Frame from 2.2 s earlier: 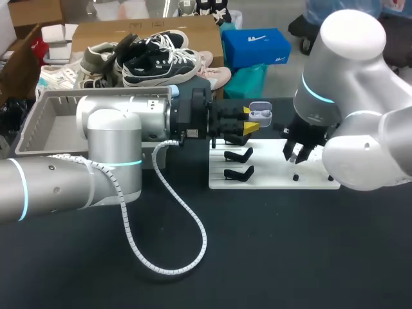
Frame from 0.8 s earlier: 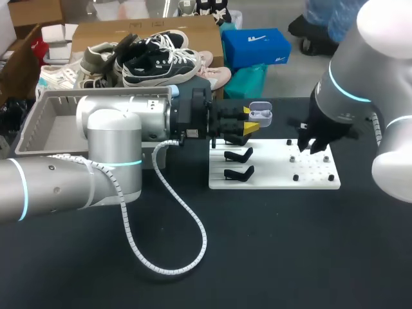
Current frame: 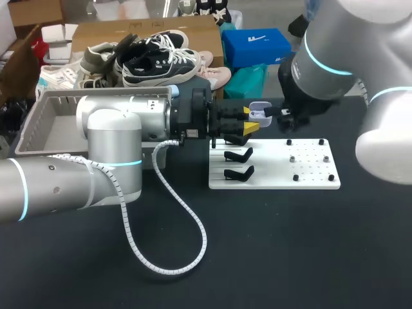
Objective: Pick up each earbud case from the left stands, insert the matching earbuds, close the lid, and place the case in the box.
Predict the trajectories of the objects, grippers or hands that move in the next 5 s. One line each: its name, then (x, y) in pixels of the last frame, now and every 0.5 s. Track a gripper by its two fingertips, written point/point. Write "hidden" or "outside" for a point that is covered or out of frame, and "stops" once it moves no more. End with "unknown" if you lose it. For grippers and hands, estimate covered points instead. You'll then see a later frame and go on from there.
robot's right gripper: (286, 130)/(293, 129) (272, 124)/(278, 121) (261, 117)/(267, 114) (258, 116)/(263, 113) (258, 115)/(263, 113) (257, 113)/(262, 111) (254, 113)/(260, 110) (254, 114)/(259, 111) (252, 113)/(261, 110) (255, 108)/(265, 103) (269, 116)/(279, 112)

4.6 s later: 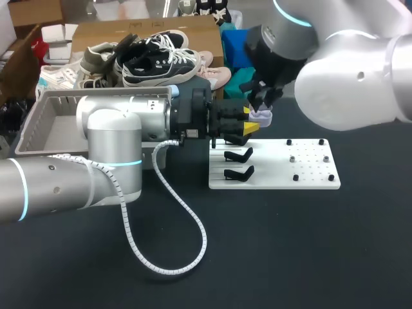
robot's right gripper: (256, 108)/(267, 104) (271, 120)/(282, 116) (282, 128)/(292, 124) (296, 130)/(306, 126) (306, 131)/(315, 127) (315, 135)/(323, 130) (318, 140)/(332, 130) (312, 141)/(339, 126) (293, 115)/(322, 104) (273, 87)/(303, 79) (262, 93)/(291, 86)

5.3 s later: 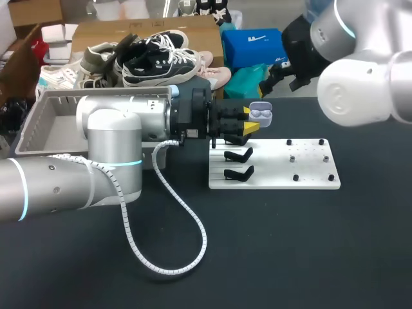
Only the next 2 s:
lavender earbud case: (260, 115) (260, 116) (260, 118) (219, 120) (179, 122)
robot's left gripper: (258, 117)/(259, 125) (258, 117)/(259, 126) (258, 117)/(259, 125) (233, 100)/(234, 109) (183, 110)/(184, 119)
robot's right gripper: (262, 94)/(291, 87) (267, 103)/(296, 95) (269, 99)/(298, 91) (306, 112)/(335, 101) (309, 133)/(338, 120)

